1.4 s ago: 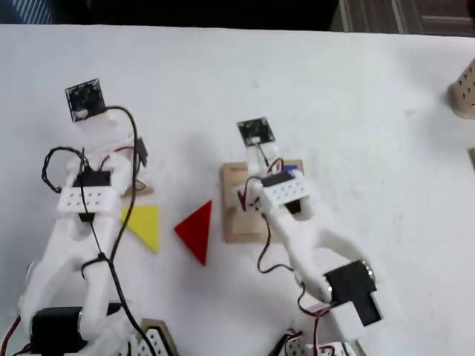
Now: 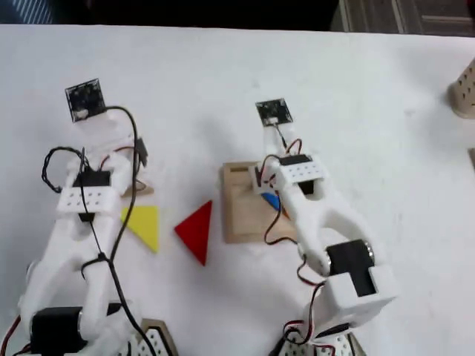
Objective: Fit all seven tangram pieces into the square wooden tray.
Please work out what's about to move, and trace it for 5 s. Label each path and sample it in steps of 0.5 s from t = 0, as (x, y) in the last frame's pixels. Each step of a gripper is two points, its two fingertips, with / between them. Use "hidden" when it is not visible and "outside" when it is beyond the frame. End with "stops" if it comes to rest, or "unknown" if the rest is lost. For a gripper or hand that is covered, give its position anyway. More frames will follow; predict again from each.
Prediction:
right gripper: (261, 186)/(269, 184) (259, 195)/(267, 192) (257, 204)/(265, 200) (260, 208)/(268, 204) (265, 204)/(273, 201) (263, 198)/(271, 195) (266, 195)/(275, 192) (271, 193)/(279, 191) (260, 212)/(268, 208) (271, 207)/(279, 204) (268, 208)/(276, 205)

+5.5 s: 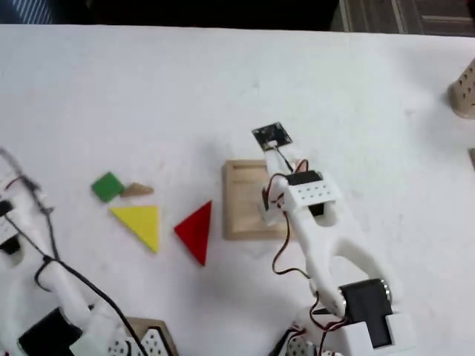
green square piece: (108, 187) (108, 187) (108, 187) (107, 187) (105, 187) (101, 183) (103, 178) (112, 180) (116, 181) (111, 169) hidden
left gripper: (21, 197)/(36, 188) (39, 190)/(57, 186) (95, 182)/(121, 176) (92, 187)/(123, 180) (90, 188)/(119, 181) (87, 183)/(108, 178) (90, 176)/(106, 172) (103, 177)/(122, 173) (106, 181)/(129, 178) (101, 170)/(122, 166) (189, 167)/(209, 175)
right gripper: (268, 208)/(276, 205) (268, 208)/(276, 205) (268, 208)/(276, 205) (268, 208)/(276, 205) (268, 208)/(276, 205) (268, 208)/(276, 205) (269, 208)/(277, 205) (269, 208)/(278, 205) (269, 208)/(278, 205) (286, 207)/(295, 205) (331, 235)/(339, 235)

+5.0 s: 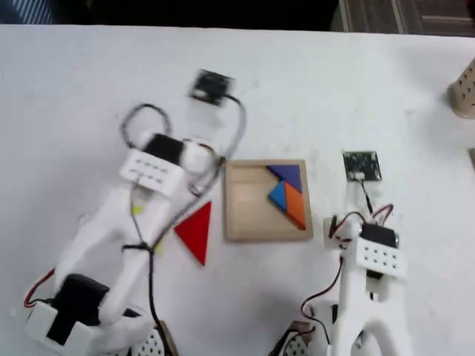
green square piece: hidden (264, 182) (264, 182) (263, 181) (261, 181) (261, 181) hidden (265, 192) (265, 190) (264, 188) (262, 186)
left gripper: (189, 167)/(209, 175) (234, 177)/(253, 188) (224, 179)/(241, 188) (177, 175)/(192, 180) (130, 172)/(143, 172) (120, 171)/(134, 170) stops
right gripper: (331, 235)/(339, 235) (340, 241)/(348, 242) (332, 239)/(340, 239) (314, 232)/(322, 230) (295, 224)/(303, 221) (262, 214)/(270, 211) (249, 193)/(258, 190) (246, 186)/(255, 182) (258, 204)/(266, 201) (266, 214)/(274, 210) (269, 209)/(277, 206)

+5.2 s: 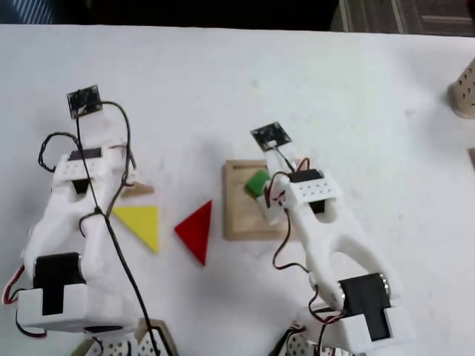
small brown triangle: (137, 190) (137, 190) (137, 190) (137, 190) (137, 190) (137, 190) hidden hidden hidden hidden (142, 179)
left gripper: (122, 170)/(135, 168) (122, 170)/(135, 168) (122, 170)/(135, 168) (122, 170)/(135, 168) (122, 170)/(137, 168) (121, 170)/(140, 168) (130, 184)/(155, 182) (131, 187)/(157, 184) (128, 187)/(154, 182) (135, 173)/(160, 167) (142, 158)/(167, 152)
right gripper: (269, 206)/(278, 203) (265, 207)/(273, 204) (243, 211)/(252, 207) (254, 200)/(262, 196) (263, 193)/(271, 190) (270, 192)/(278, 189) stops

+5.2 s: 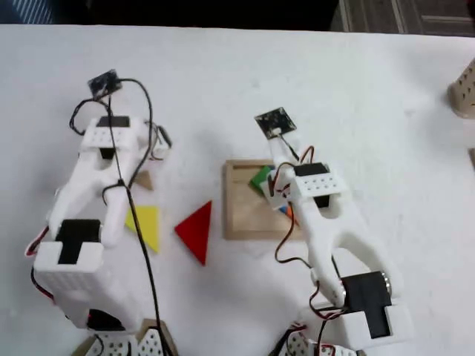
small brown triangle: (142, 179) (143, 180) (141, 178) (142, 179) (151, 177) (152, 178) (152, 178) (154, 176) (155, 175) (153, 173) (166, 168)
left gripper: (145, 153)/(170, 146) (134, 175)/(156, 172) (134, 170)/(155, 166) (138, 173)/(160, 171) (143, 173)/(165, 171) (143, 172)/(190, 169) (146, 174)/(178, 173) (147, 173)/(171, 173) (148, 173)/(169, 171) (146, 171)/(167, 169) (159, 165)/(179, 165)
right gripper: (272, 194)/(281, 191) (272, 194)/(280, 191) (272, 194)/(280, 191) (272, 194)/(280, 191) (272, 194)/(280, 191) (272, 194)/(280, 191) (272, 194)/(280, 191) (272, 194)/(280, 191) (272, 194)/(280, 191) (272, 194)/(280, 191) (282, 193)/(290, 190)

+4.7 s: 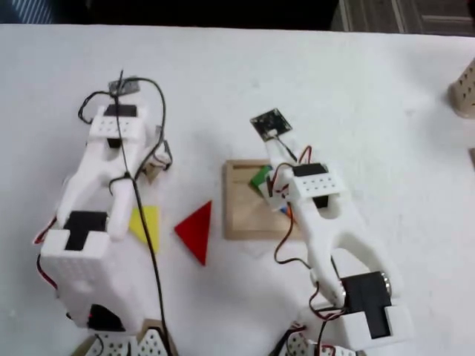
small brown triangle: (151, 171) (176, 166) (234, 179) (239, 185) hidden (251, 200) (251, 200) (251, 200) (251, 200) hidden hidden
left gripper: (145, 169)/(165, 167) (168, 162)/(189, 164) (228, 174)/(248, 177) (238, 183)/(255, 191) (245, 189)/(271, 205) (225, 186)/(269, 201) (188, 179)/(220, 183) (173, 178)/(186, 179) stops
right gripper: (272, 194)/(280, 191) (289, 191)/(297, 189) (305, 190)/(313, 188) (305, 190)/(313, 188) (305, 190)/(313, 188) (305, 190)/(313, 188) (301, 193)/(309, 191) (281, 207)/(289, 205) (251, 223)/(259, 220) (249, 210)/(257, 207) (248, 196)/(256, 193)

